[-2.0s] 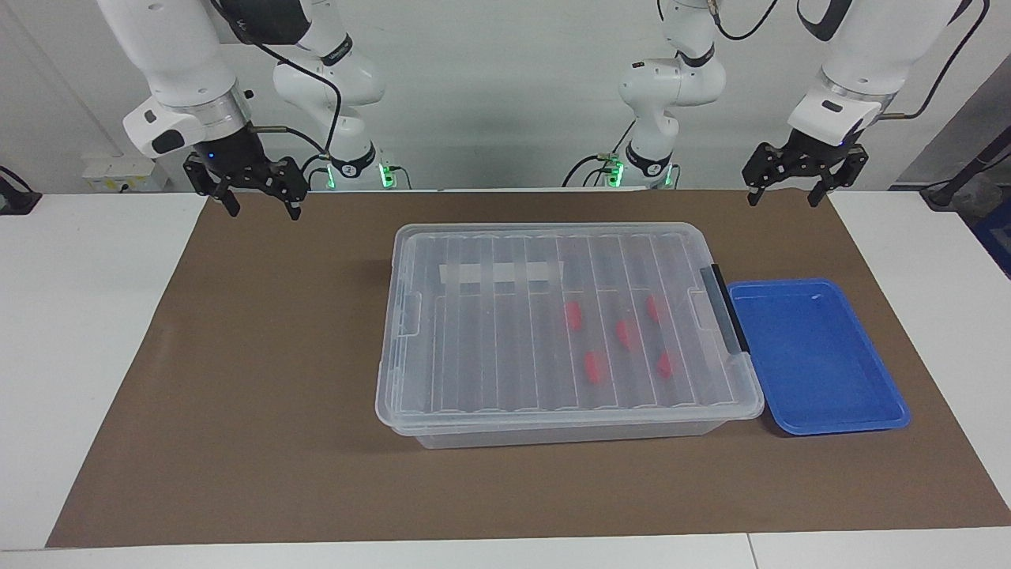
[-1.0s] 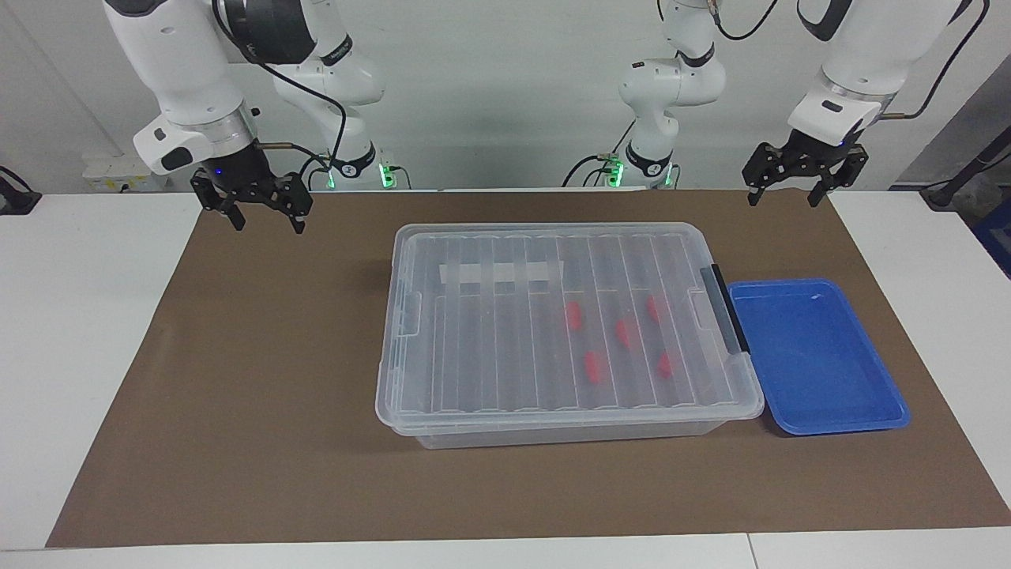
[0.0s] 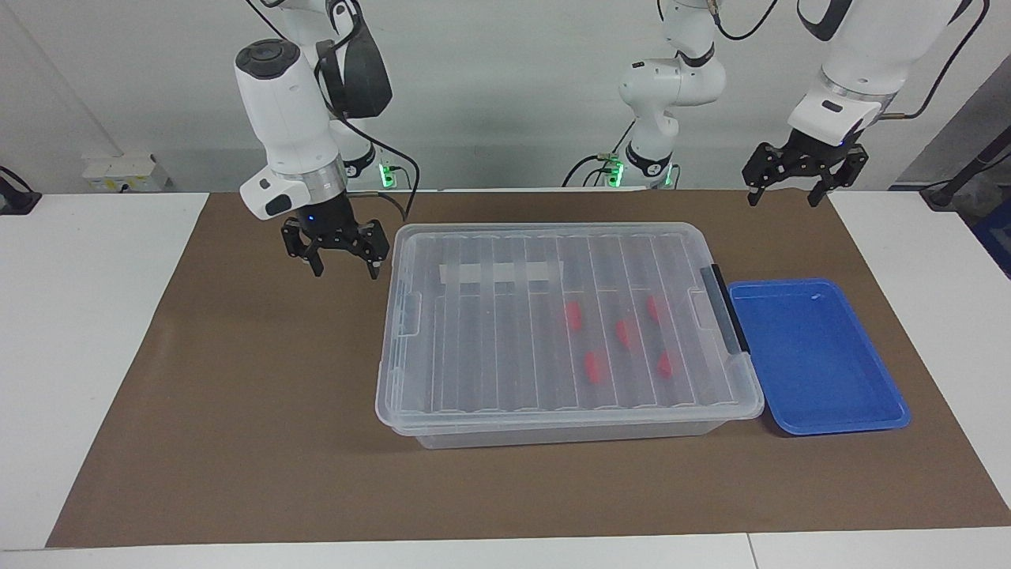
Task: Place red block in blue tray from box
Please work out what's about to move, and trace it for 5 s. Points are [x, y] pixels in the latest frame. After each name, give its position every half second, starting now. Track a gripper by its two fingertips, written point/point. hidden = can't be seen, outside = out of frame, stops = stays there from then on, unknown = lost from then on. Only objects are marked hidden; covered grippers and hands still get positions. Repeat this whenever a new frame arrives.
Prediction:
clear plastic box lid: [559, 322] [559, 322] [559, 322] [559, 322] [535, 323] [485, 324] [443, 324] [432, 324] stops
robot's left gripper: [756, 201]/[812, 201] [756, 201]/[812, 201] [756, 201]/[812, 201] [756, 201]/[812, 201] [756, 201]/[812, 201] [756, 201]/[812, 201] [756, 200]/[812, 200] [807, 220]/[854, 208] [719, 241]/[763, 229] [651, 269]/[696, 262] [626, 297]/[669, 291]
robot's right gripper: [323, 274]/[374, 277] [351, 285]/[401, 287] [356, 284]/[405, 286] [350, 279]/[399, 282] [328, 273]/[376, 277] [280, 280]/[331, 277] [242, 285]/[293, 275] [229, 286]/[281, 273] [226, 276]/[280, 268] [229, 246]/[285, 246] [228, 225]/[287, 228]

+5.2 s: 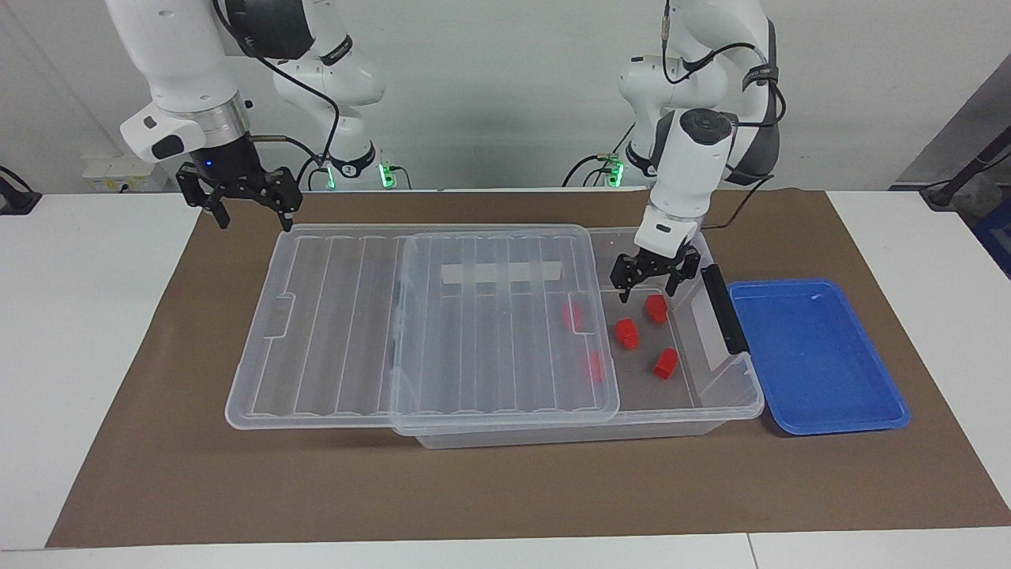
red block: [626, 333] [626, 333] [626, 333] [626, 334] [636, 326] [693, 296] [807, 272] [846, 290] [811, 320] [793, 339] [790, 341]
robot's left gripper: [625, 307]/[667, 301] [617, 332]/[657, 326] [611, 331]/[650, 325] [617, 333]/[633, 330] [623, 329]/[637, 326] [670, 284]/[687, 280] [798, 263]/[817, 261] [837, 293]/[854, 291] [798, 318]/[814, 317] [786, 335]/[800, 334] [782, 339]/[800, 337]
robot's right gripper: [226, 220]/[285, 223] [218, 214]/[276, 218] [216, 214]/[273, 218] [215, 214]/[273, 218] [214, 214]/[272, 218] [214, 214]/[272, 218] [214, 213]/[272, 218] [209, 224]/[257, 229] [215, 268]/[217, 268] [206, 291]/[207, 291] [222, 295]/[223, 295]

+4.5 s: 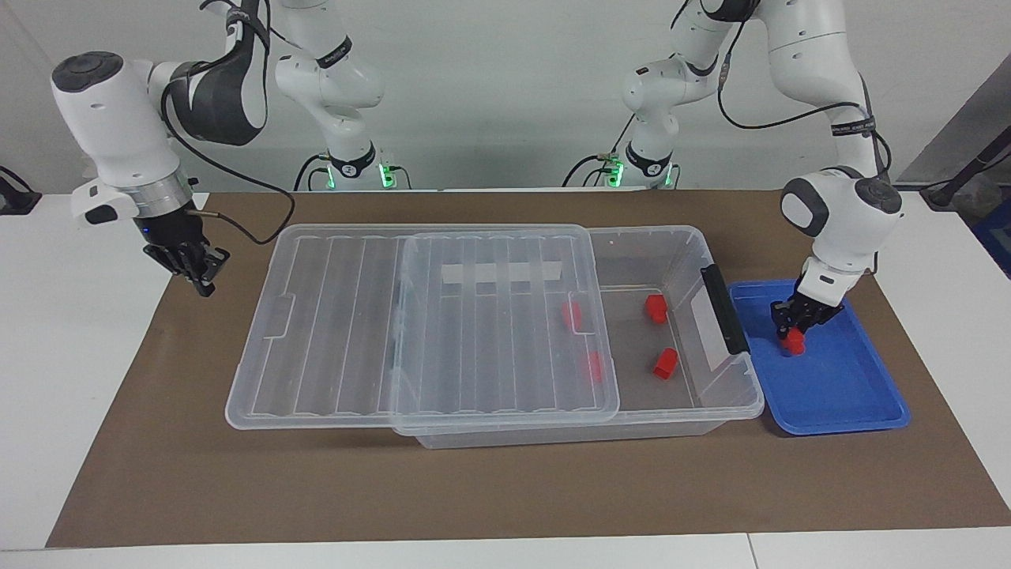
clear plastic box lid: [430, 324] [430, 324] [453, 324] [477, 324] [517, 323] [539, 322] [560, 322] stops
robot's left gripper: [785, 336]/[800, 334] [782, 339]/[800, 337] [785, 319]/[827, 315] [802, 256]/[851, 254] [785, 222]/[837, 222] [778, 218]/[832, 220] [762, 217]/[816, 220] [743, 200]/[798, 203] [735, 206]/[789, 208] [741, 203]/[796, 205] [743, 203]/[797, 205]
robot's right gripper: [207, 292]/[207, 292] [223, 295]/[223, 295] [261, 297]/[262, 298] [302, 296]/[302, 296] [346, 288]/[347, 288] [366, 283]/[366, 283] [387, 278]/[388, 277] [385, 277]/[385, 277] [334, 262]/[335, 262] [266, 233]/[298, 234] [230, 210]/[288, 213]

